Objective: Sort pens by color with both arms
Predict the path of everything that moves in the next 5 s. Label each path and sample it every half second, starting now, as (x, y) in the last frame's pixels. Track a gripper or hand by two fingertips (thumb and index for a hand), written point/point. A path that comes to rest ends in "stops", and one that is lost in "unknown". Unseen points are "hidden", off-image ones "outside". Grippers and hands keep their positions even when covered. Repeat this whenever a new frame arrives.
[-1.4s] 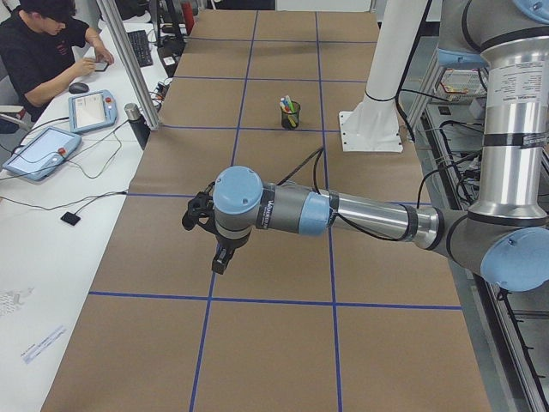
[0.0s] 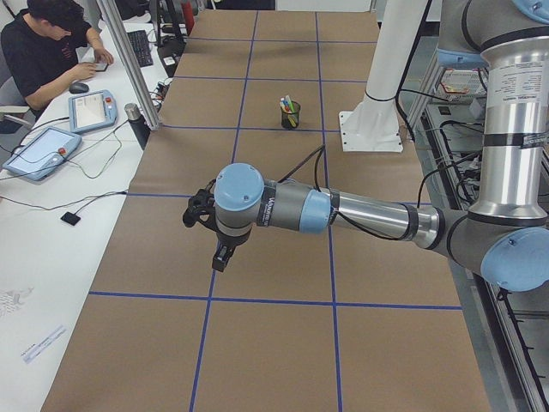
robot's right gripper: (256, 5)/outside (242, 18)/(242, 12) (239, 32)/(237, 24) (246, 45)/(240, 38) (255, 60)/(246, 54) (266, 72)/(253, 66) (268, 83)/(254, 77) (273, 92)/(259, 86) (279, 97)/(266, 92) (282, 100)/(270, 96) (281, 100)/(272, 97)

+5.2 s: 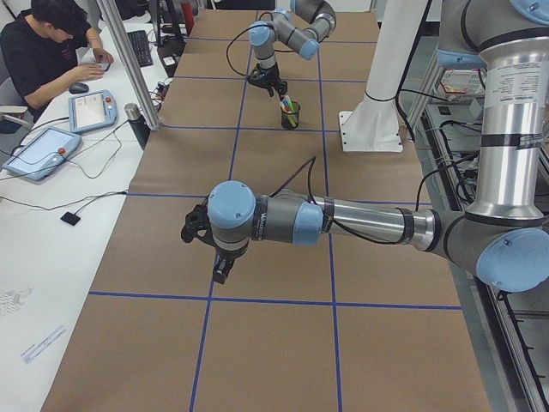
blue marker pen: (291, 109) (291, 109) (291, 109) (291, 109) (291, 109) (291, 109) (290, 109) (290, 109) (290, 107) (289, 105) (282, 96)
robot's right gripper: (282, 101)/(272, 97) (284, 102)/(275, 99) (286, 103)/(278, 100) (286, 103)/(279, 101) (286, 103)/(280, 101) (286, 103)/(280, 101) (287, 103)/(282, 101) (287, 103)/(283, 102) (287, 103)/(284, 102) (287, 102)/(284, 101) (287, 95)/(283, 95)

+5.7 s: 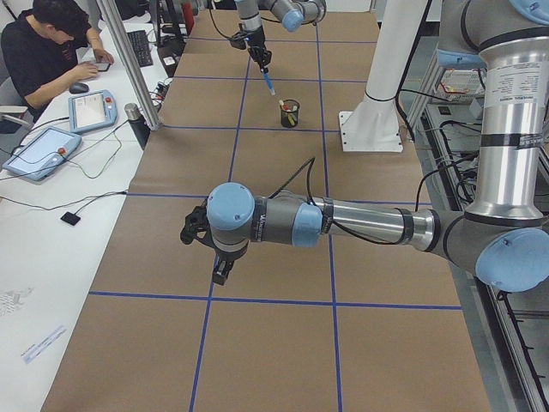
blue marker pen: (269, 82) (256, 83) (245, 85) (236, 89) (227, 94) (230, 98) (237, 101) (245, 105) stops
hand on the right: (99, 59)/(112, 63) (96, 56)/(106, 59) (93, 52)/(99, 56) (89, 50)/(91, 52) (86, 47)/(84, 49) (87, 48)/(87, 51) (89, 51)/(94, 54) (94, 55)/(104, 58) stops
robot's left gripper: (224, 276)/(238, 246) (224, 274)/(238, 244) (224, 273)/(238, 243) (224, 274)/(238, 243) (224, 273)/(238, 243) (224, 274)/(238, 243) (224, 274)/(238, 243) (222, 269)/(236, 239) (214, 236)/(226, 209) (220, 180)/(227, 156) (238, 137)/(242, 116)
robot's right gripper: (267, 74)/(264, 73) (260, 69)/(258, 68) (240, 77)/(239, 75) (221, 75)/(220, 73) (224, 87)/(223, 84) (229, 94)/(228, 91) (232, 97)/(229, 91) (241, 90)/(236, 80) (248, 74)/(244, 64) (243, 53)/(240, 44) (243, 46)/(240, 37)

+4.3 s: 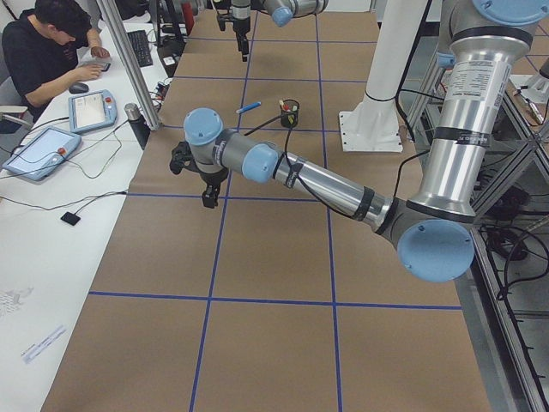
hand on the right: (94, 55)/(106, 57) (94, 55)/(106, 57) (94, 55)/(106, 57) (94, 54)/(104, 57) (91, 51)/(97, 53) (89, 48)/(89, 50) (87, 45)/(83, 47) stops
robot's left gripper: (215, 203)/(224, 178) (229, 152)/(235, 130) (249, 124)/(252, 105) (261, 116)/(264, 98) (279, 115)/(282, 98) (283, 114)/(286, 99) (281, 115)/(283, 101) (281, 114)/(284, 103) (282, 113)/(284, 104) stops
robot's right gripper: (245, 62)/(241, 52) (243, 47)/(240, 39) stops

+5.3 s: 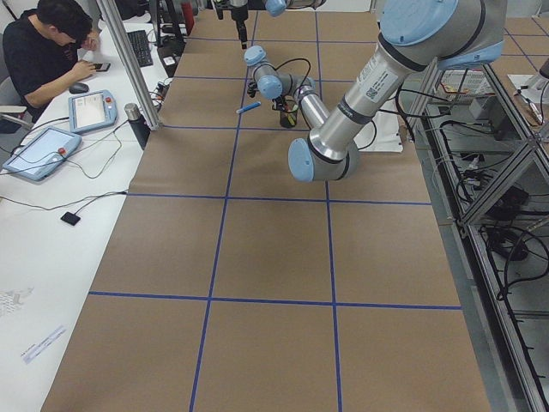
white marker with red cap: (287, 114) (288, 110) (289, 106) (282, 100) (271, 98) (258, 97) (246, 96) (239, 98) (235, 100) (243, 108) (252, 117)
robot's left gripper: (285, 112)/(286, 107) (286, 108)/(287, 104) (289, 100)/(290, 96) (280, 93)/(281, 90) (271, 84)/(271, 80) (259, 83)/(260, 79) (247, 90)/(247, 86) (242, 94)/(242, 91) (237, 97)/(237, 94) (239, 99)/(239, 96) (244, 101)/(245, 97)

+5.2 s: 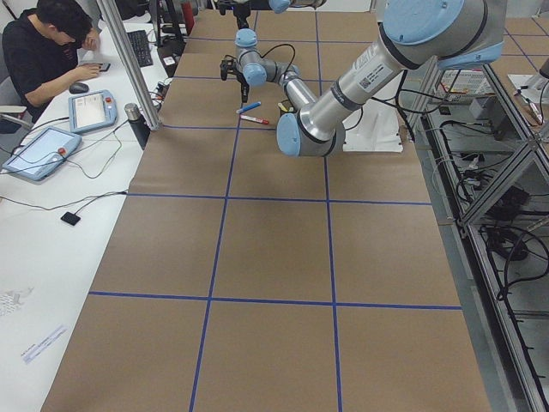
hand on the right: (88, 46)/(84, 48) (87, 46)/(84, 48) (87, 46)/(83, 47) (87, 46)/(84, 48) (87, 50)/(87, 52) (87, 53)/(90, 57) (88, 56)/(93, 60) stops
robot's left gripper: (245, 101)/(245, 96) (243, 100)/(245, 91) (237, 111)/(239, 102) (235, 124)/(238, 114) (234, 130)/(238, 119) (229, 134)/(233, 124) (220, 143)/(225, 132) (215, 146)/(221, 136) stops
robot's right gripper: (246, 47)/(242, 39) (245, 49)/(242, 41) (247, 60)/(246, 51) (251, 75)/(254, 65) (259, 88)/(266, 78) (265, 96)/(276, 87) (273, 99)/(287, 90) (282, 104)/(297, 95) (287, 110)/(300, 103) stops

